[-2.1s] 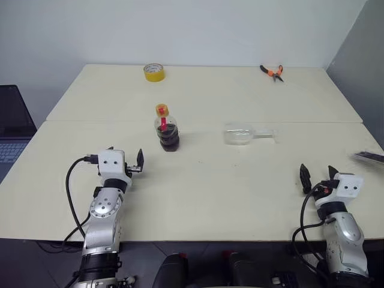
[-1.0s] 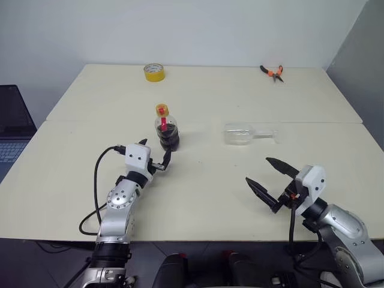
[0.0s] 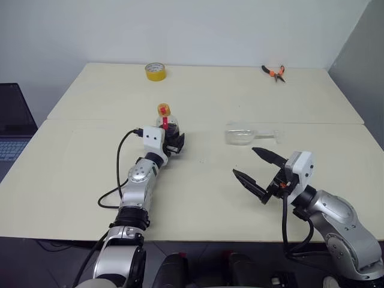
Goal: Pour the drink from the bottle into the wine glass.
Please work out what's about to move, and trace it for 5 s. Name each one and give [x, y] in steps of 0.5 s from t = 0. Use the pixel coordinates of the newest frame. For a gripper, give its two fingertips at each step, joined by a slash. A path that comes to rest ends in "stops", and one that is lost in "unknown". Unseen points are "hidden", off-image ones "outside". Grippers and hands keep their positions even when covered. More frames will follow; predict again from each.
plastic bottle of dark drink: [168, 130] [172, 130] [202, 151] [229, 172] [233, 176] stops
yellow bottle cap: [163, 110] [170, 110] [206, 133] [239, 155] [244, 161] [243, 163] [243, 164] [244, 162] [244, 161] [250, 168] [245, 161]
left gripper: [162, 126]/[184, 133] [164, 126]/[182, 130] [198, 148]/[212, 155] [228, 169]/[238, 180] [233, 172]/[242, 184] [235, 172]/[246, 184] [235, 172]/[246, 184] [235, 172]/[245, 183] [235, 172]/[245, 183] [237, 176]/[244, 188] [235, 173]/[243, 184]
right gripper: [233, 169]/[251, 148] [232, 166]/[251, 145] [230, 167]/[251, 145] [228, 169]/[250, 146] [228, 164]/[248, 147] [240, 153]/[243, 149] [239, 154]/[250, 143] [238, 159]/[248, 149] [236, 164]/[245, 155] [247, 175]/[252, 159] [246, 171]/[261, 149]

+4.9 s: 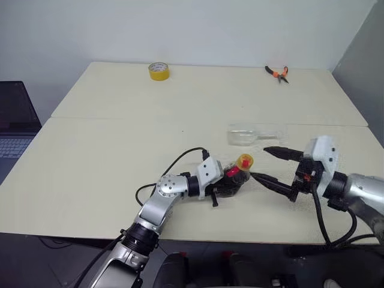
yellow bottle cap: [245, 161] [247, 157] [249, 157] [250, 158] [251, 158] [251, 158] [254, 158] [252, 158] [253, 158] [252, 158] [257, 159]
right gripper: [250, 173]/[263, 149] [232, 161]/[254, 147] [236, 160]/[252, 147] [241, 161]/[249, 148] [248, 167]/[253, 150] [232, 155]/[249, 140] [248, 161]/[268, 147] [256, 166]/[275, 153] [248, 163]/[267, 149] [252, 170]/[270, 156] [247, 162]/[263, 150]

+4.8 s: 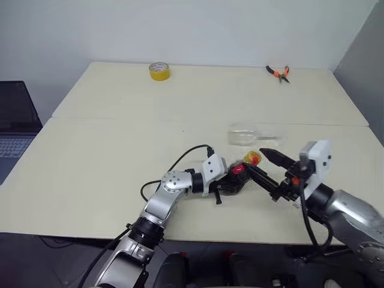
plastic bottle of dark drink: [238, 175] [238, 175] [239, 175] [239, 174] [240, 173] [240, 172] [211, 145] [179, 131] [164, 128] [160, 127] [159, 128]
yellow bottle cap: [253, 158] [265, 159] [277, 161] [299, 175] [305, 180] [310, 184] hidden hidden [310, 185] hidden hidden
left gripper: [237, 172]/[245, 182] [237, 171]/[246, 182] [237, 171]/[246, 182] [238, 171]/[246, 182] [238, 170]/[247, 181] [239, 169]/[248, 181] [204, 143]/[218, 153] [171, 129]/[187, 137] [156, 126]/[172, 132] [162, 132]/[179, 141] [178, 145]/[195, 159]
right gripper: [242, 163]/[259, 149] [255, 162]/[270, 152] [268, 162]/[281, 155] [290, 173]/[301, 170] [291, 178]/[310, 176] [291, 183]/[318, 181] [272, 180]/[298, 168] [235, 173]/[254, 149] [216, 175]/[232, 148] [223, 175]/[240, 150] [241, 170]/[261, 148]

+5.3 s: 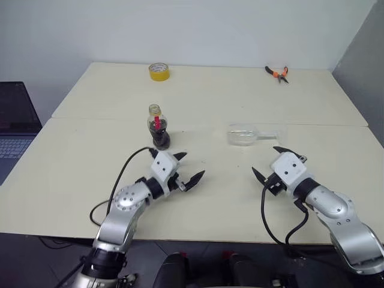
clear wine glass: [253, 135] [251, 135] [250, 134] [248, 133] [243, 129] [228, 130] [218, 132] [225, 133] [228, 133] stops
left gripper: [187, 153]/[205, 170] [205, 147]/[219, 169] [207, 142]/[222, 164] [200, 142]/[215, 163] [182, 146]/[198, 166] [176, 148]/[191, 169] [178, 147]/[191, 170] [175, 144]/[189, 166] [172, 143]/[186, 166] [161, 144]/[180, 162] [144, 136]/[171, 144]
right gripper: [251, 167]/[273, 147] [268, 147]/[282, 126] [262, 140]/[269, 123] [258, 138]/[262, 127] [247, 140]/[253, 137] [226, 142]/[233, 140] [213, 143]/[221, 142] [212, 148]/[226, 143] [213, 153]/[231, 142] [222, 166]/[240, 150] [225, 181]/[241, 159]

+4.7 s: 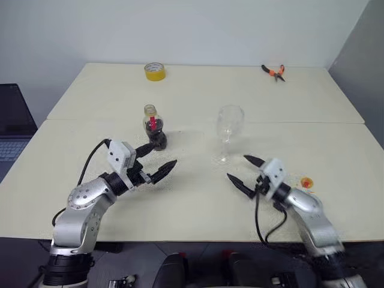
plastic bottle of dark drink: [154, 128] [158, 127] [158, 127] [158, 127] [163, 126] [178, 109] [200, 98] [206, 92] [211, 92] [211, 90] [210, 89]
left gripper: [155, 143]/[177, 160] [136, 131]/[166, 133] [143, 129]/[170, 134] [149, 125]/[175, 130] [155, 124]/[177, 129] [169, 109]/[186, 116] [191, 96]/[204, 106] [202, 85]/[209, 98] [215, 82]/[213, 96] [216, 81]/[213, 95] [215, 79]/[211, 93]
right gripper: [227, 173]/[244, 155] [223, 186]/[239, 162] [222, 187]/[238, 162] [219, 184]/[235, 157] [218, 180]/[234, 152] [221, 171]/[241, 144] [228, 151]/[253, 129] [225, 139]/[251, 122] [227, 131]/[256, 115] stops

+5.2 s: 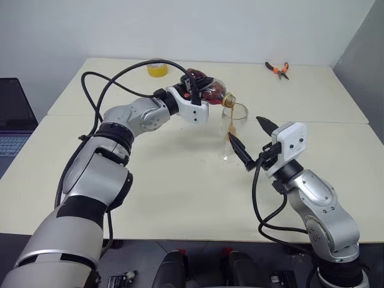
plastic bottle of dark drink: [209, 88] [209, 86] [209, 83] [208, 85] [208, 83] [207, 83] [211, 91] [185, 91] [161, 105] [150, 118] [143, 124]
left gripper: [214, 78]/[211, 92] [214, 76]/[210, 91] [214, 73]/[210, 88] [214, 74]/[210, 89] [213, 72]/[209, 87] [211, 72]/[208, 87] [215, 80]/[212, 94] [179, 91]/[190, 100] [153, 105]/[170, 110] [141, 115]/[160, 117] [131, 119]/[156, 119]
right gripper: [228, 132]/[256, 116] [227, 137]/[254, 122] [224, 140]/[251, 123] [224, 140]/[251, 123] [224, 140]/[250, 123] [224, 140]/[250, 124] [222, 141]/[248, 124] [212, 152]/[237, 129] [207, 159]/[229, 134] [200, 163]/[219, 138] [197, 165]/[215, 140]

